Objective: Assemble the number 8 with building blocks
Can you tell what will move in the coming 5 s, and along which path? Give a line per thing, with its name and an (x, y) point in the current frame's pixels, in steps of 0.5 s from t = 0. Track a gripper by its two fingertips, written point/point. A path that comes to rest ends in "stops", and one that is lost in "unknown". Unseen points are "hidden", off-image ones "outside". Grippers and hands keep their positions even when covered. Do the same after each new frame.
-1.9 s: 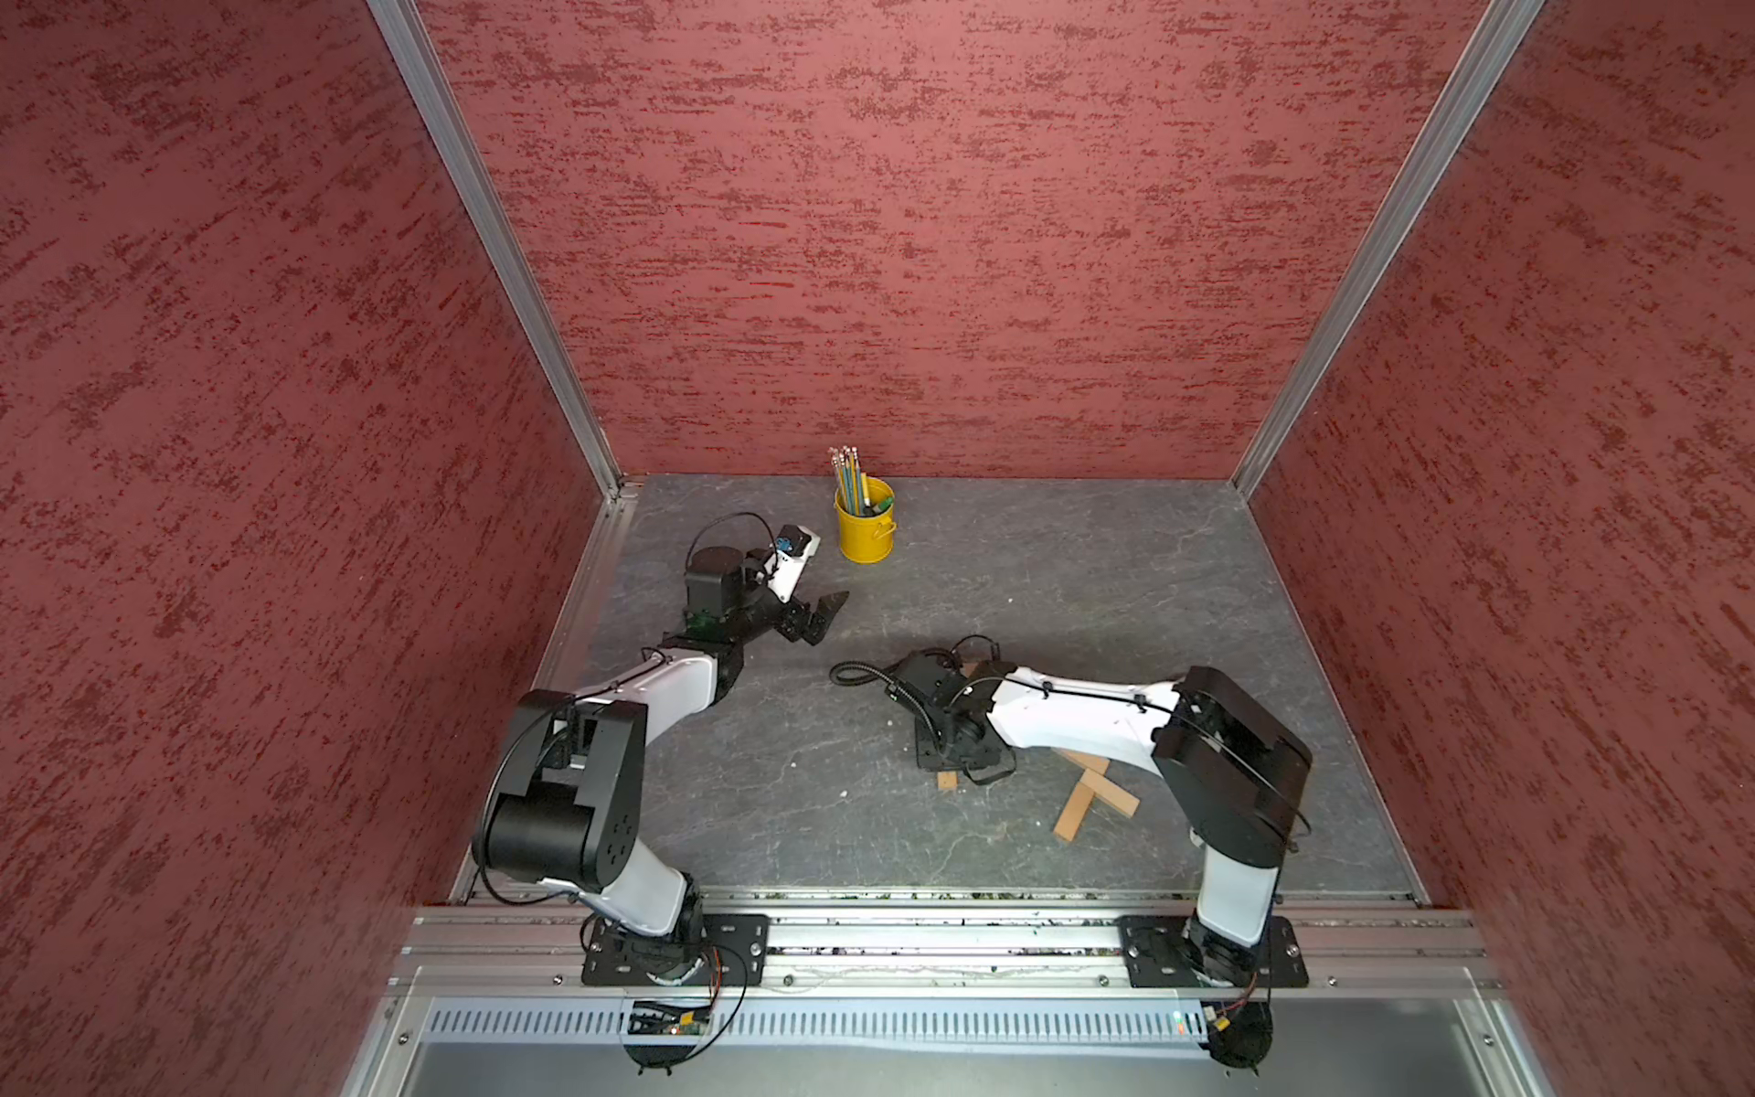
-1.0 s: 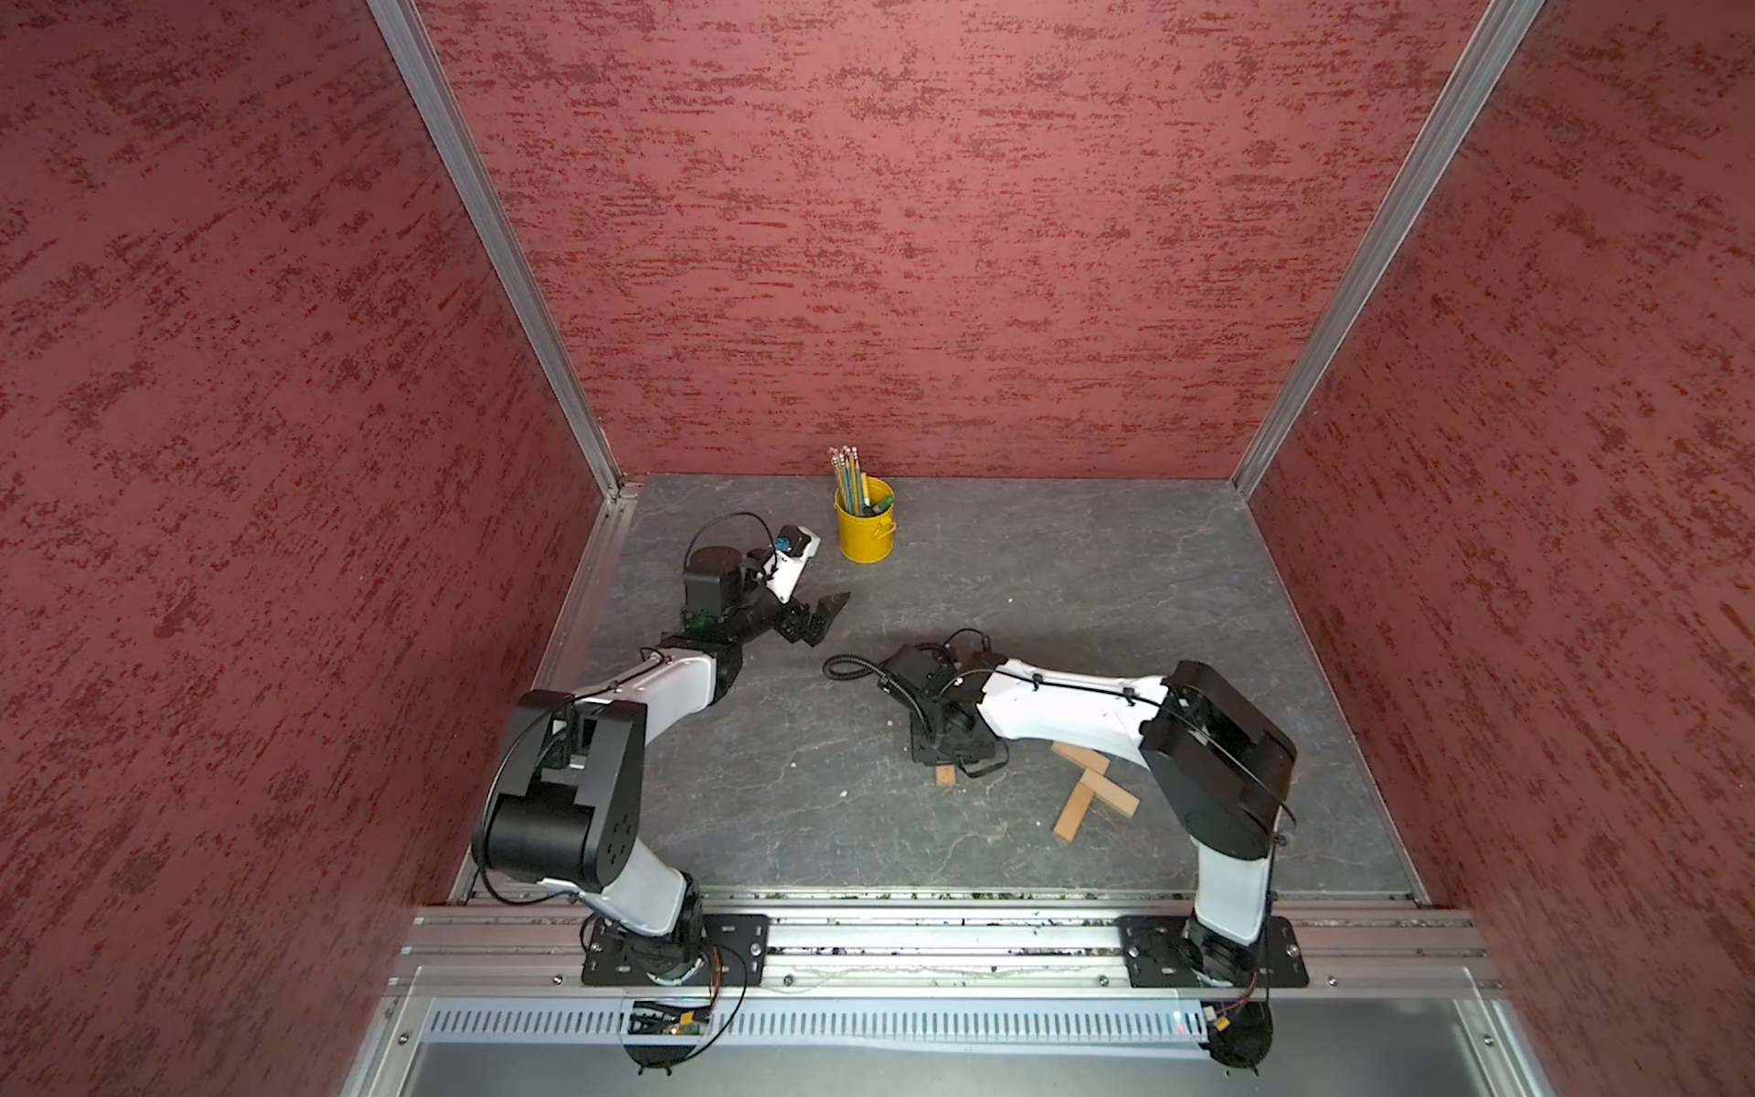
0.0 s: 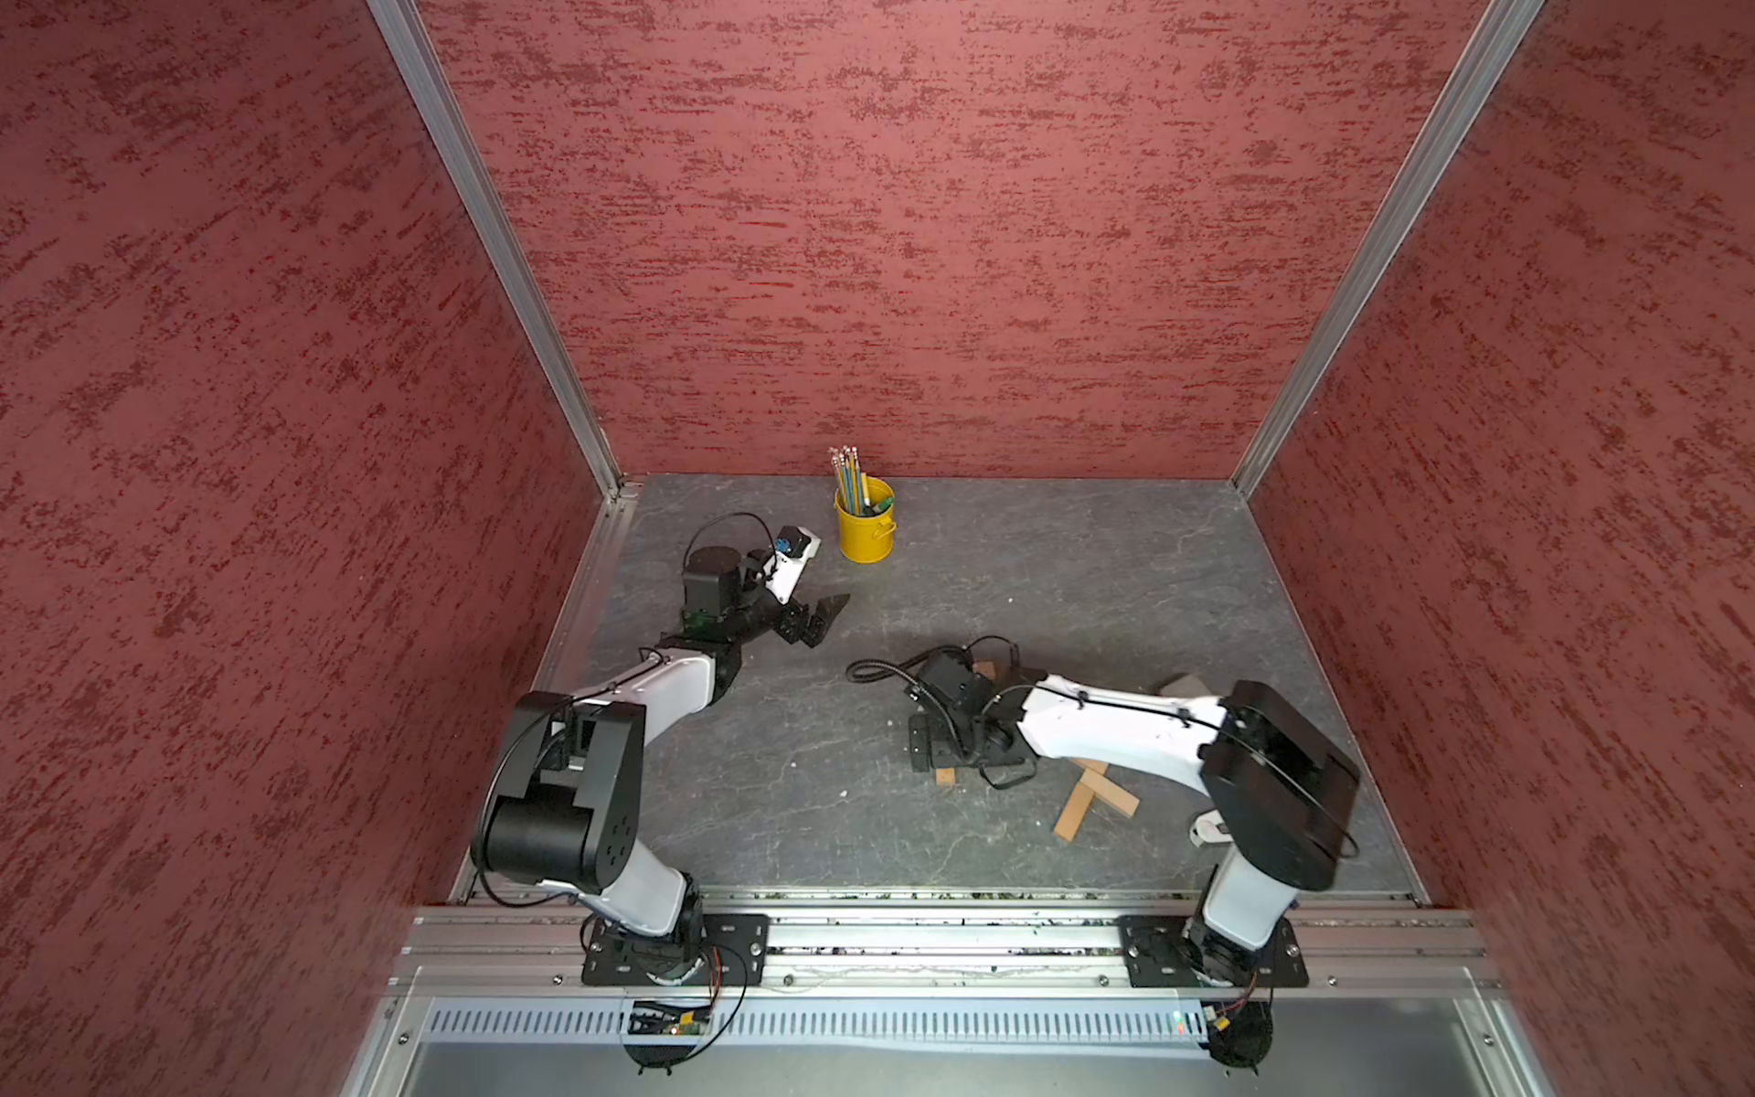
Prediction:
wooden block: (1080, 754) (1080, 754) (1080, 754) (1080, 754) (1085, 742) (1082, 691) (1053, 677) (1022, 690) (1012, 688) stops
robot's right gripper: (920, 747)/(986, 743) (1012, 676)/(1078, 632) (1084, 746)/(1110, 697) (1070, 772)/(1089, 731) (1073, 761)/(1090, 733) (1068, 706)/(1080, 696) (1032, 695)/(1048, 694) (1015, 684)/(1030, 683) (1001, 683)/(1016, 682) stops

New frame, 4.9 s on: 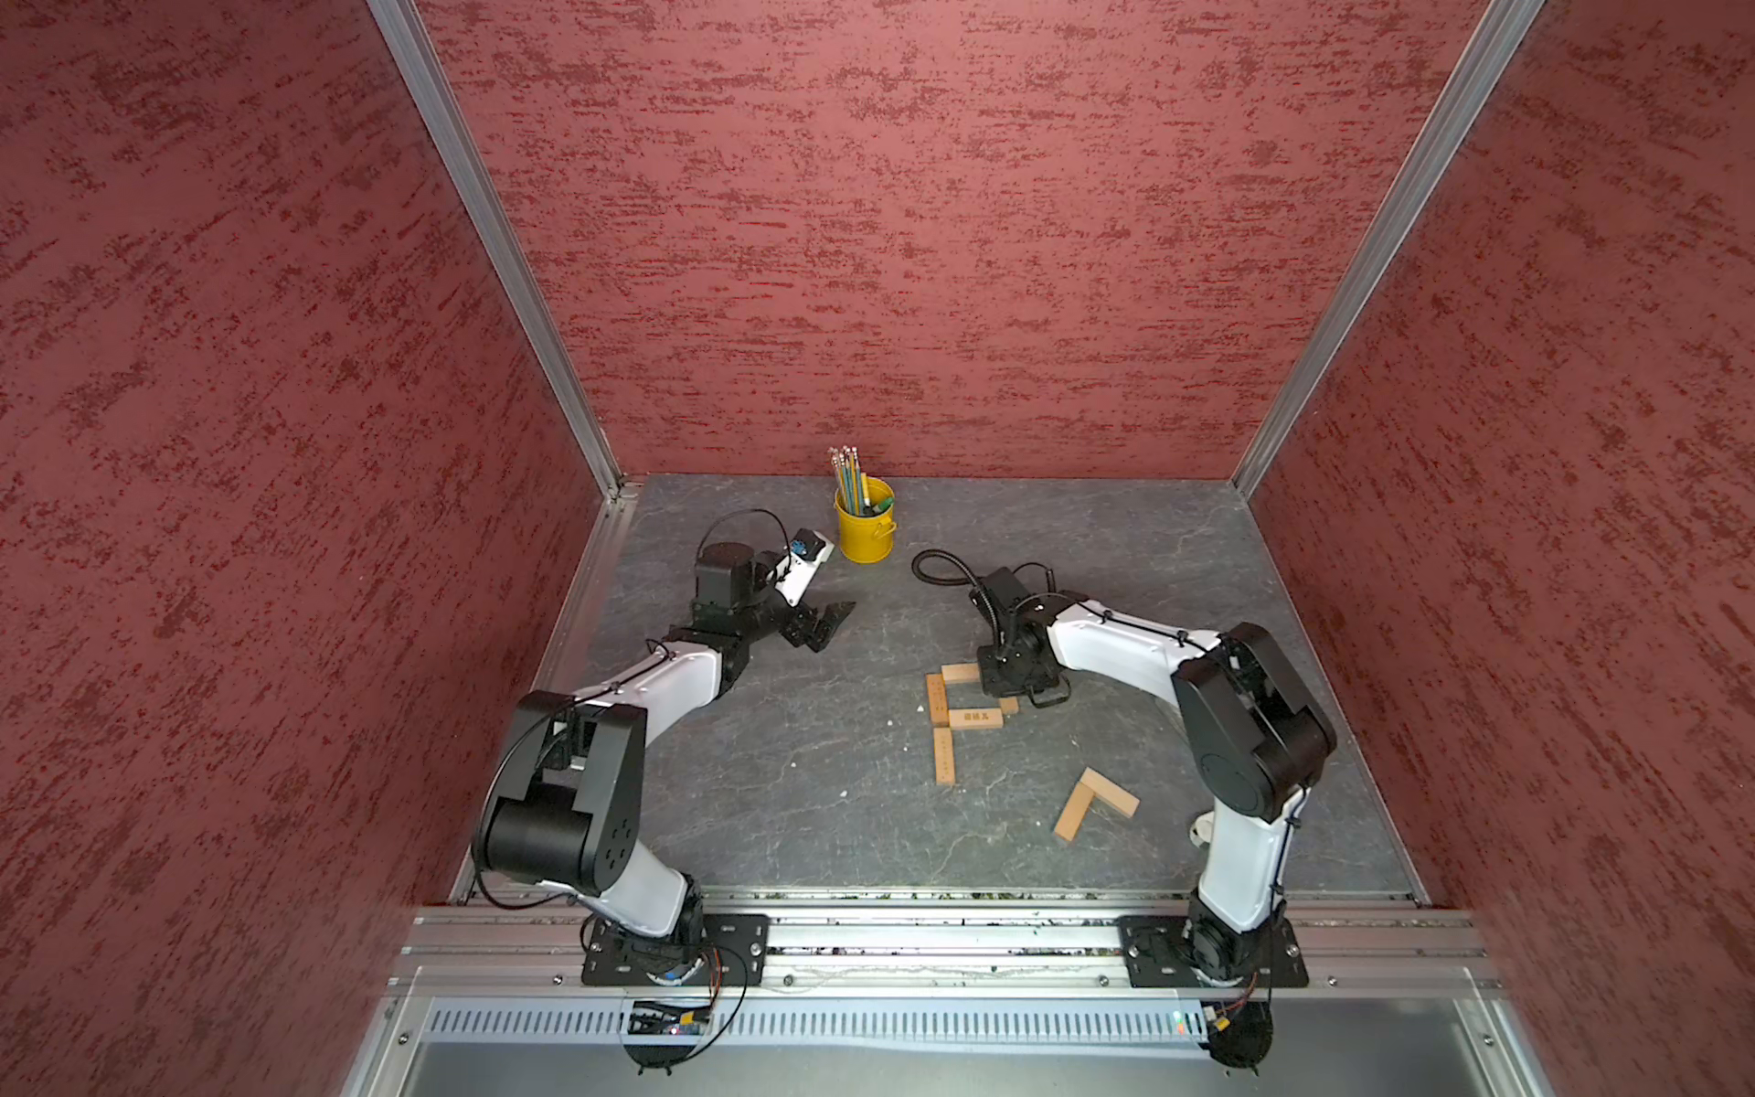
wooden block: (1111, 793) (1111, 793) (1111, 793) (1111, 793) (1111, 793) (1111, 793) (1111, 793) (1111, 793) (1108, 784) (1075, 708) (1018, 745)
robot's right gripper: (994, 687)/(1009, 685) (957, 690)/(1017, 684) (1001, 652)/(1066, 642) (1100, 758)/(1159, 769) (1063, 618)/(1130, 607) (1106, 782)/(1135, 726) (1111, 810)/(1124, 763) (1110, 810)/(1118, 781) (1105, 794)/(1110, 778) (1070, 711)/(1074, 694) (1012, 751)/(1011, 732)

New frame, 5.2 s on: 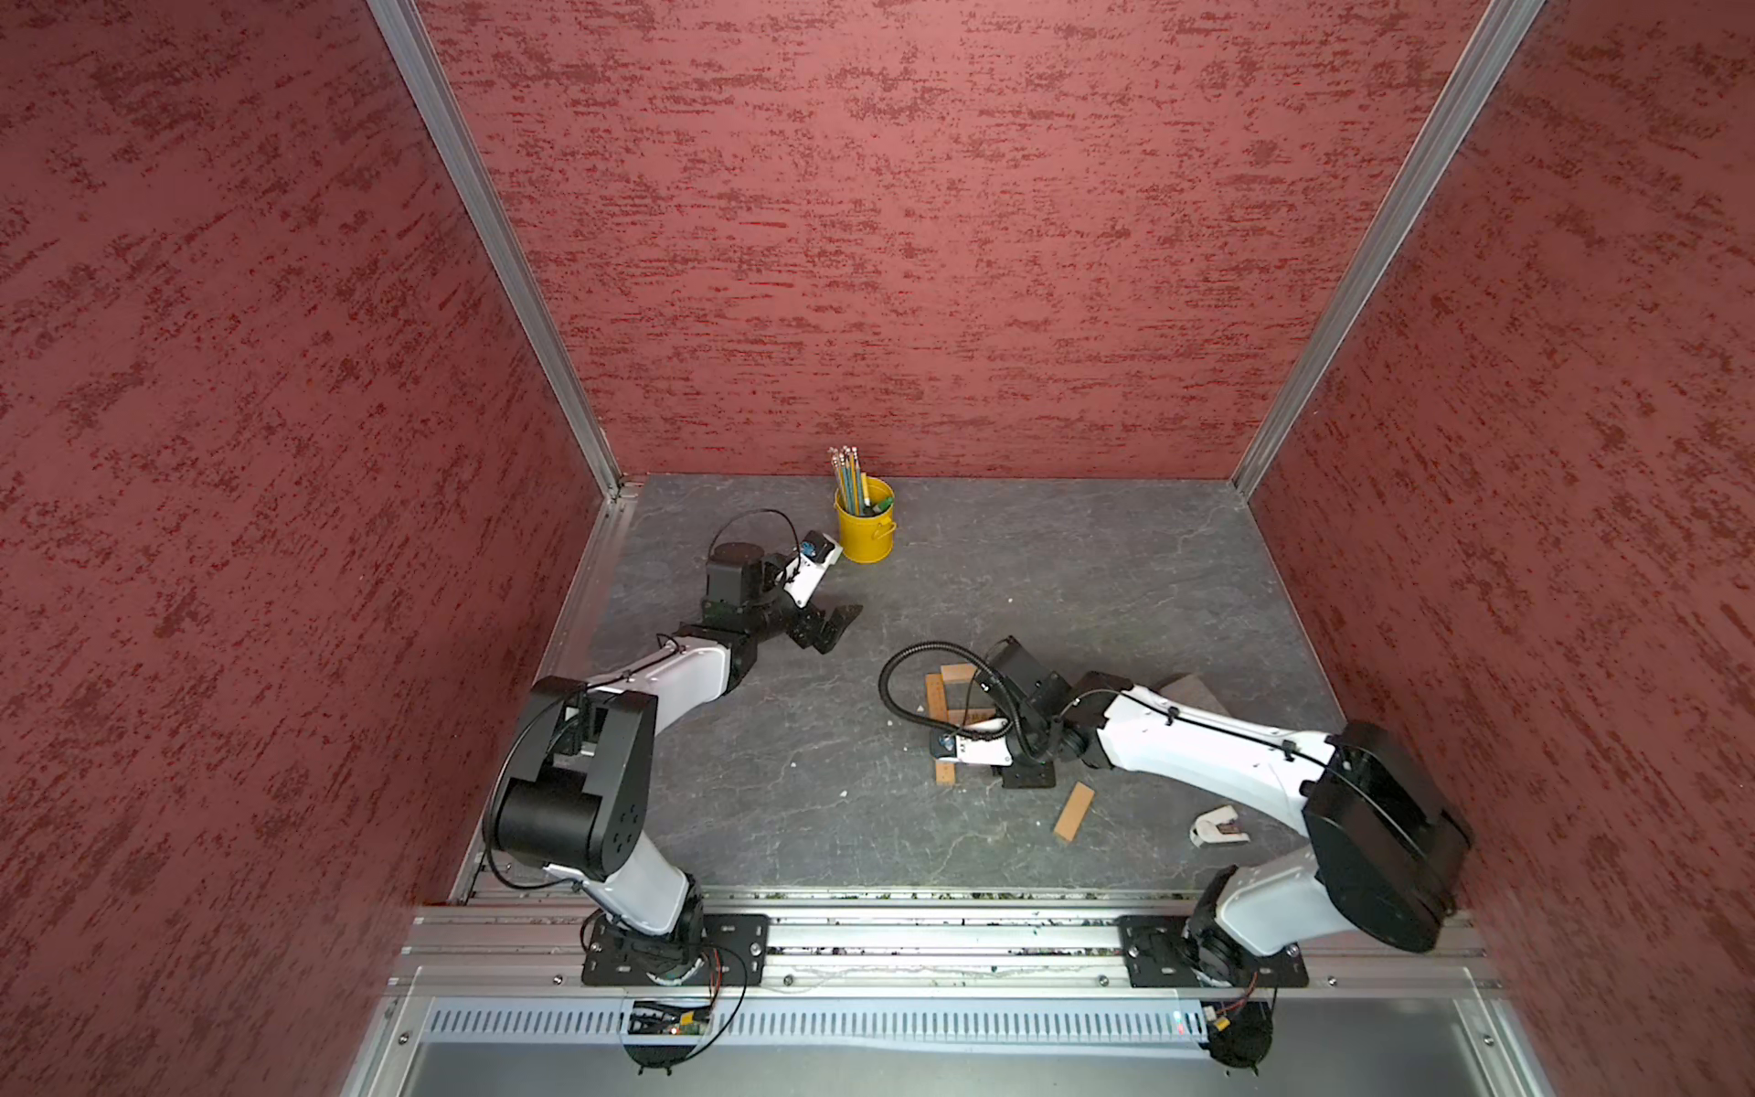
robot's right gripper: (995, 765)/(993, 747) (988, 781)/(985, 763) (985, 782)/(982, 764) (984, 785)/(982, 767) (984, 787)/(981, 768) (983, 786)/(980, 768) (979, 795)/(975, 757) (983, 755)/(1004, 684) (1008, 785)/(1073, 796) (1054, 806)/(1108, 855) (1057, 799)/(1093, 824)

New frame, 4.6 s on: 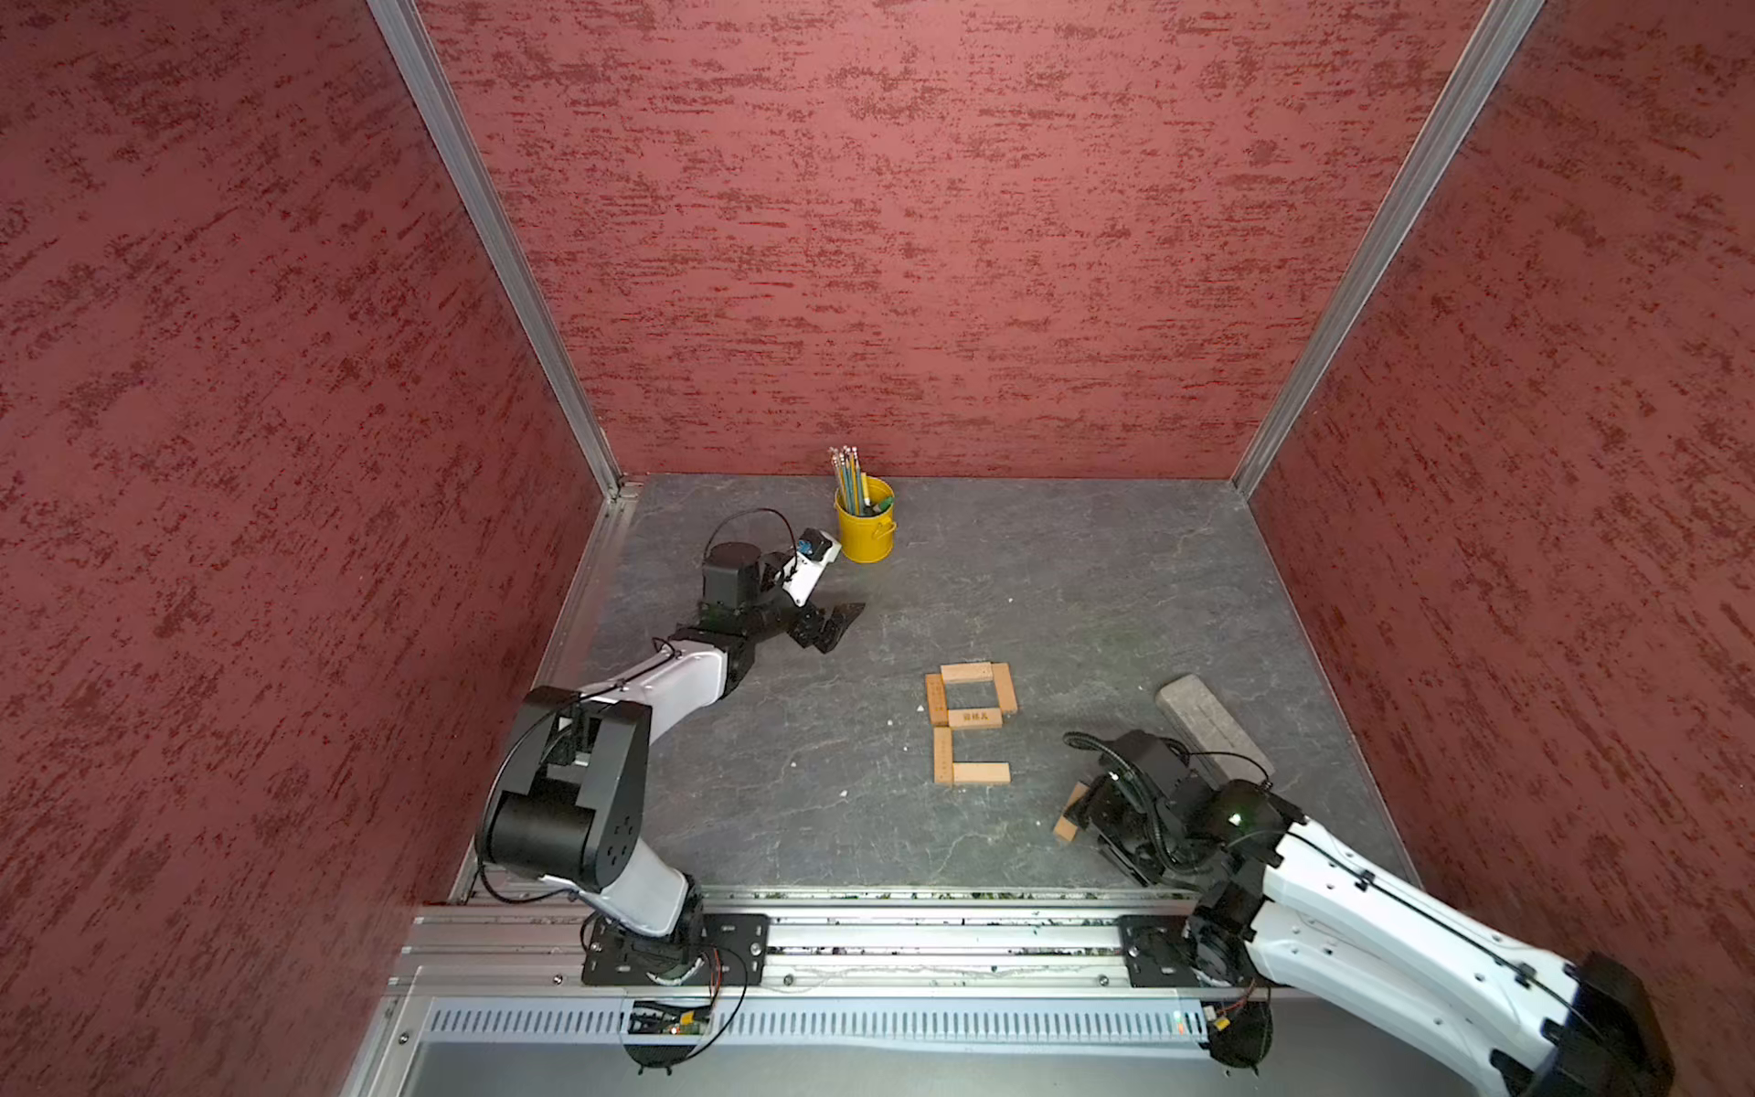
wooden block: (1072, 812) (1075, 813) (1077, 812) (1056, 766) (1034, 734) (1029, 740) stops
robot's right gripper: (1068, 814)/(1103, 849) (1058, 796)/(1090, 816) (1067, 810)/(1085, 818) (1041, 745)/(1058, 749) (1029, 730)/(1045, 728) (1022, 742)/(1038, 740) (1014, 743)/(1030, 742) (1009, 744)/(1024, 743) (1008, 744)/(1024, 743) (1006, 745)/(1022, 744) (965, 743)/(1025, 739)

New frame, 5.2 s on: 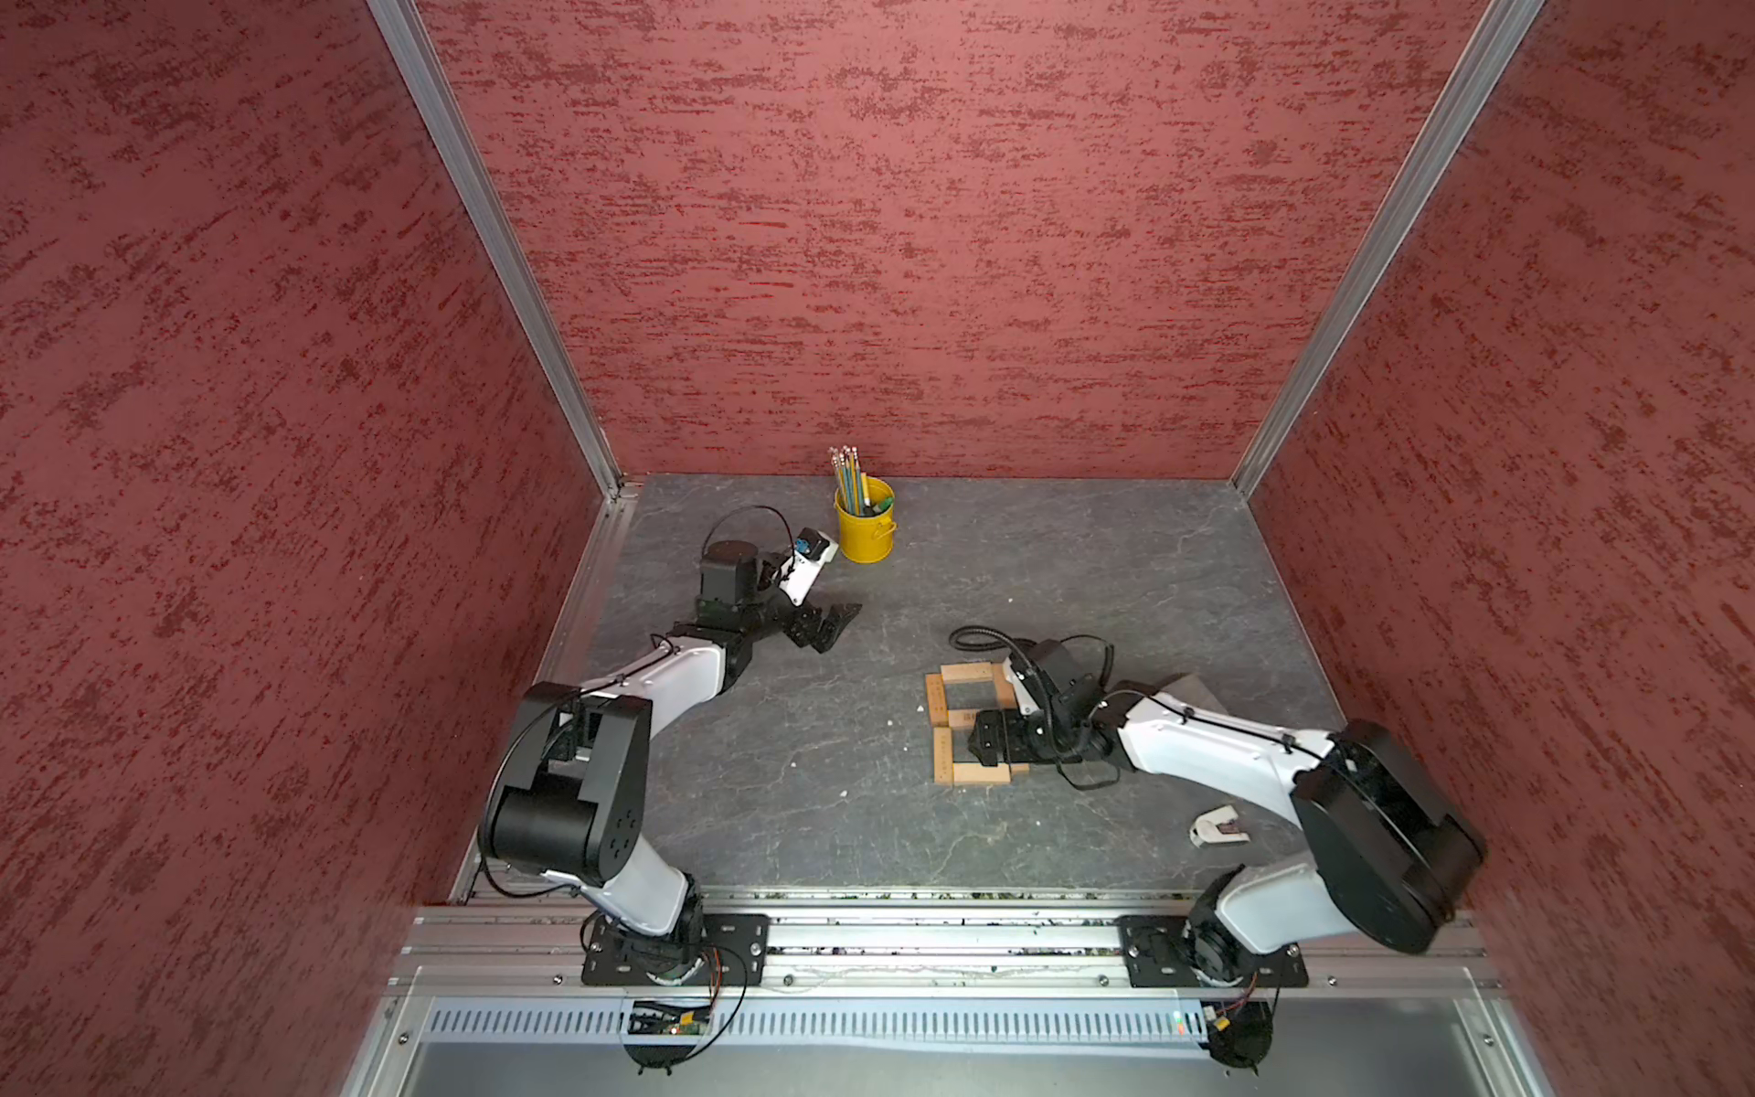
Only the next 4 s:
robot's left gripper: (815, 568)/(859, 608) (847, 556)/(880, 600) (882, 642)/(920, 675) (674, 607)/(740, 600) (677, 610)/(746, 607) (690, 613)/(758, 613) (681, 595)/(747, 591) (689, 596)/(753, 595) (707, 611)/(768, 618)
robot's right gripper: (972, 745)/(1031, 743) (1046, 614)/(1118, 615) (1165, 619)/(1239, 642) (1175, 632)/(1244, 660) (1172, 600)/(1241, 620) stops

